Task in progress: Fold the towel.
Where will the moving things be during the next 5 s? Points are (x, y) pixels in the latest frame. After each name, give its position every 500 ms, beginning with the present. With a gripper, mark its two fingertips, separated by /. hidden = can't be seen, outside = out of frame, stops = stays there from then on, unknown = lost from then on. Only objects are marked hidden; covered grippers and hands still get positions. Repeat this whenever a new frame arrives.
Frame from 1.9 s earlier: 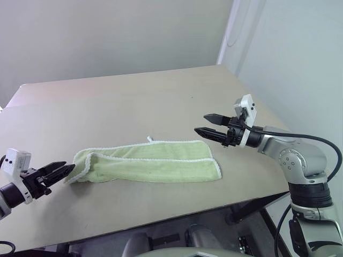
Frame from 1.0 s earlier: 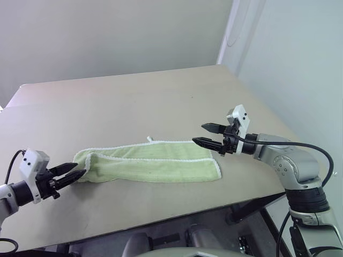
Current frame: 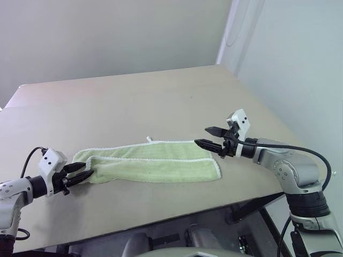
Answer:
light green towel: (147, 163) (146, 163) (146, 163) (146, 163) (145, 157) (139, 137) (140, 147) (140, 156) (142, 163) (142, 162) (141, 159)
left gripper: (86, 164)/(94, 171) (83, 167)/(87, 170) (82, 164)/(84, 165) (81, 159)/(83, 160) (79, 150)/(81, 151) (69, 118)/(71, 119) (65, 134)/(68, 135) (62, 150)/(64, 152) (68, 159)/(71, 160) (71, 156)/(73, 157) (66, 149)/(71, 150)
right gripper: (205, 129)/(194, 141) (206, 136)/(196, 147) (209, 146)/(199, 156) (211, 157)/(204, 164) (208, 151)/(206, 153) (210, 114)/(209, 115) (214, 131)/(212, 132) (218, 148)/(216, 149) (219, 152)/(217, 153) (214, 144)/(212, 145) (210, 139)/(207, 140)

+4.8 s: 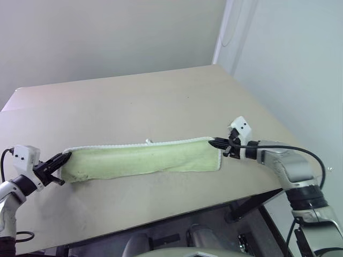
light green towel: (141, 158) (141, 159) (141, 160) (140, 160) (138, 160) (136, 160) (134, 161) (134, 160) (141, 159) (173, 154) (179, 154)
left gripper: (70, 152)/(72, 153) (60, 144)/(70, 146) (51, 137)/(68, 139) (71, 134)/(89, 141) (116, 146)/(126, 161) (130, 160)/(134, 181) (132, 161)/(136, 182) (132, 161)/(137, 181) (133, 158)/(138, 179) (132, 156)/(138, 176) (131, 156)/(137, 175)
right gripper: (210, 140)/(208, 141) (209, 138)/(206, 137) (208, 135)/(204, 133) (208, 145)/(204, 139) (211, 165)/(208, 155) (209, 173)/(204, 160) (203, 169)/(196, 153) (199, 160)/(194, 149) (202, 151)/(200, 148) (235, 143)/(233, 141) (225, 138)/(223, 137)

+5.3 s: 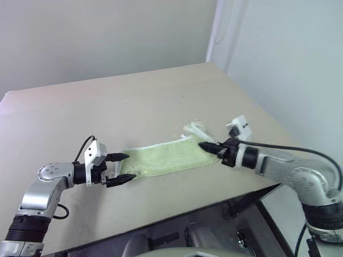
light green towel: (169, 156) (164, 158) (163, 158) (163, 157) (162, 157) (163, 157) (166, 157) (170, 158) (168, 156) (145, 157) (139, 157)
left gripper: (130, 156)/(137, 175) (130, 155)/(137, 175) (129, 156)/(137, 175) (129, 156)/(136, 175) (110, 153)/(121, 164) (109, 158)/(115, 160) (119, 165)/(125, 159) (135, 164)/(138, 161) (134, 163)/(136, 162) (110, 164)/(111, 163) (108, 149)/(110, 148)
right gripper: (200, 144)/(198, 144) (175, 160)/(173, 161) (178, 149)/(171, 153) (182, 138)/(169, 146) (183, 136)/(170, 144) (183, 135)/(170, 141) (187, 137)/(173, 141) (190, 137)/(176, 140) (192, 137)/(178, 140) (187, 135)/(174, 140) (182, 139)/(170, 147)

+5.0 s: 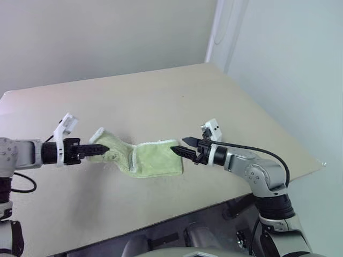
light green towel: (139, 157) (147, 156) (155, 157) (162, 157) (162, 157) (166, 157) (166, 157) (167, 157) (167, 157) (165, 158) (163, 159)
left gripper: (108, 149)/(110, 148) (133, 149)/(135, 148) (155, 151)/(156, 150) (176, 152)/(178, 152) (145, 127)/(154, 135) (146, 124)/(158, 140) (156, 137)/(165, 156) (157, 134)/(166, 154) (157, 128)/(166, 149) (150, 138)/(158, 156) (146, 147)/(153, 165)
right gripper: (182, 139)/(170, 147) (188, 140)/(176, 147) (194, 141)/(181, 147) (201, 142)/(187, 147) (198, 123)/(185, 126) (163, 138)/(153, 154) (176, 143)/(167, 158) (177, 137)/(167, 151) (172, 130)/(162, 143) (173, 147)/(164, 160) (173, 148)/(164, 162)

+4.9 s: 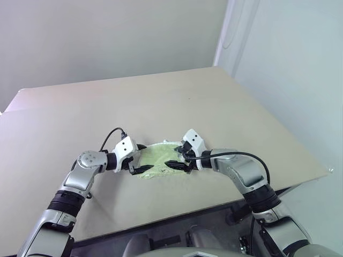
light green towel: (163, 160) (162, 159) (161, 158) (160, 158) (160, 158) (159, 158) (159, 158) (172, 141) (189, 120) (220, 108) (215, 123)
left gripper: (147, 147)/(154, 165) (139, 146)/(149, 162) (131, 144)/(141, 158) (127, 147)/(135, 163) (124, 145)/(132, 162) (123, 143)/(133, 160) (123, 141)/(133, 159) (126, 141)/(137, 158) stops
right gripper: (174, 149)/(164, 163) (173, 147)/(164, 161) (167, 143)/(160, 162) (164, 151)/(161, 173) (162, 153)/(161, 176) (160, 153)/(161, 176) (158, 154)/(161, 175) (173, 139)/(174, 151) (191, 120)/(190, 121) (221, 110)/(219, 107) (216, 124)/(209, 132)

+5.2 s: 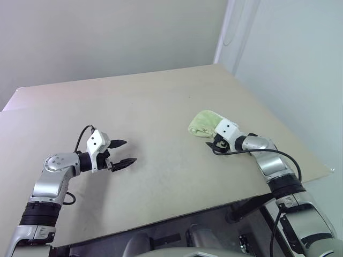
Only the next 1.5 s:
right gripper: (213, 130)/(205, 142) (221, 99)/(204, 107) (211, 119)/(201, 129) (212, 116)/(199, 126)

